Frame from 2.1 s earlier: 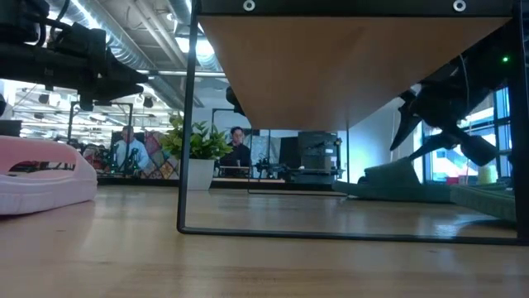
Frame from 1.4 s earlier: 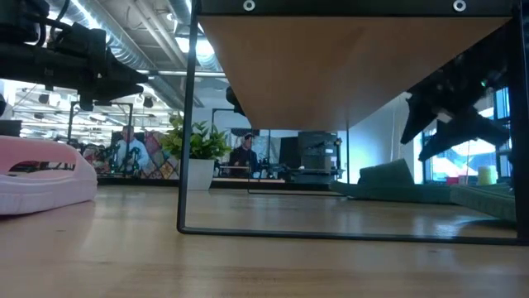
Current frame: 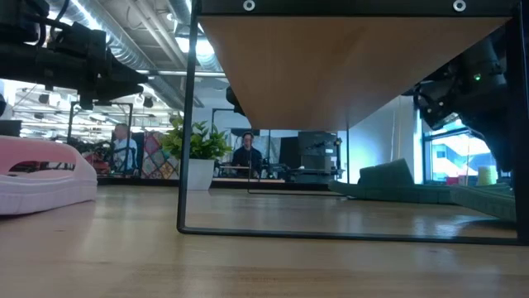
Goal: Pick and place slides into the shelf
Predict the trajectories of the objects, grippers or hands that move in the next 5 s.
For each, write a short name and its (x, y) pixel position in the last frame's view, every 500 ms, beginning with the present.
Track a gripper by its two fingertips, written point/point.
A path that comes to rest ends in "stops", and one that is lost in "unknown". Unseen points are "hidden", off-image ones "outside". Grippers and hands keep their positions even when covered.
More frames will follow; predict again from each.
robot's right gripper: (517, 176)/(516, 177) (522, 190)/(522, 187) (508, 193)/(523, 189) (506, 192)/outside (494, 194)/outside (464, 193)/(504, 192) (451, 177)/(487, 174) (437, 168)/(472, 169) (474, 175)/(505, 179) (466, 189)/(492, 197) (476, 182)/(504, 188)

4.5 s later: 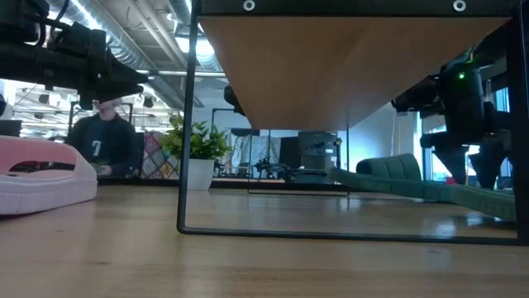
green slide sandal: (398, 180) (389, 181) (380, 182) (371, 183) (364, 182) (351, 182) (338, 182) (328, 182) (318, 182) (313, 182) (313, 182)
robot's right gripper: (466, 189)/(492, 197) (476, 182)/(504, 188) (465, 199)/(490, 208) (431, 194)/(451, 204) (424, 194)/(446, 203) (413, 192)/(435, 202) (404, 190)/(424, 200) (395, 197)/(415, 207) (380, 193)/(398, 202) (386, 195)/(406, 204) (390, 164)/(414, 173)

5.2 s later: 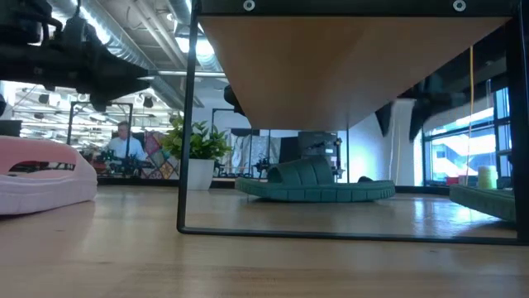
robot's left gripper: (149, 86)/(148, 76) (153, 90)/(148, 80) (178, 102)/(173, 102) (210, 127)/(206, 132) (241, 145)/(242, 147) (246, 159)/(248, 161) (251, 184)/(252, 184) (242, 184)/(242, 184) (242, 182)/(242, 182) (242, 174)/(242, 174) (238, 153)/(239, 153)
robot's right gripper: (387, 134)/(412, 142) (368, 79)/(390, 87) (367, 79)/(390, 86) (376, 82)/(401, 88) (378, 83)/(403, 88) (383, 84)/(409, 88) stops

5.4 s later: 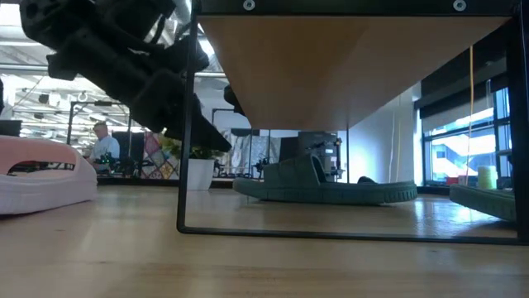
green slide sandal: (499, 201) (499, 201) (499, 201) (499, 201) (499, 201) (499, 201) (499, 201) (499, 201) (499, 201) (495, 197) (491, 193)
robot's left gripper: (230, 150)/(230, 150) (226, 148)/(226, 148) (203, 83)/(203, 83) (199, 41)/(199, 41) (203, 50)/(203, 49) (206, 56)/(206, 56) stops
robot's right gripper: (379, 83)/(406, 84) (348, 47)/(367, 44) (329, 5)/(345, 4) outside (422, 10)/(434, 31) outside/(522, 23) outside outside outside outside outside

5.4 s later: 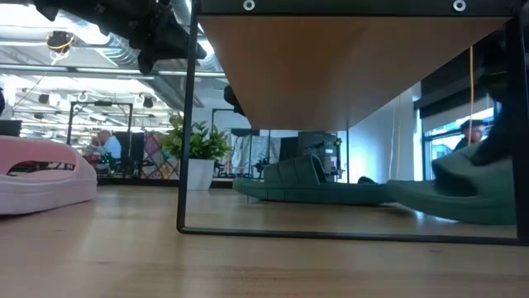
green slide sandal: (321, 184) (315, 183) (304, 182) (302, 182) stops
green slide sandal: (488, 190) (468, 190) (447, 187) (438, 185) (428, 182) (420, 181) (414, 184) (409, 186) (407, 187) (407, 187) (389, 186)
wooden shelf with black metal frame: (345, 103) (345, 103) (318, 105) (313, 105) (307, 105) (303, 104) stops
robot's right gripper: (478, 171)/(480, 173) (434, 178)/(436, 179) (408, 177)/(409, 178) (407, 179)/(408, 180) (382, 161)/(384, 162) (379, 156)/(389, 168) (380, 152)/(398, 172) (437, 136)/(450, 155) outside outside (523, 220)/(508, 219)

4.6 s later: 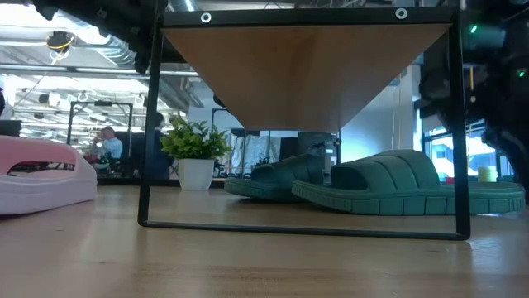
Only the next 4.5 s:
green slide sandal: (407, 187) (385, 186) (322, 185) (312, 185) stops
robot's left gripper: (203, 60)/(204, 60) (203, 60)/(204, 60) (203, 60)/(204, 60) (203, 60)/(204, 60) (201, 47)/(201, 46) (162, 107)/(162, 107) (175, 159)/(175, 159) (199, 138)/(199, 138) (216, 151)/(216, 151) (214, 163)/(214, 163)
robot's right gripper: outside (520, 221)/(505, 220) (452, 199)/(443, 206) (438, 194)/(433, 204) (442, 112)/(435, 138) (435, 116)/(428, 138) (427, 143)/(418, 156) (399, 142)/(393, 157) (397, 143)/(391, 158) (394, 168)/(388, 181)

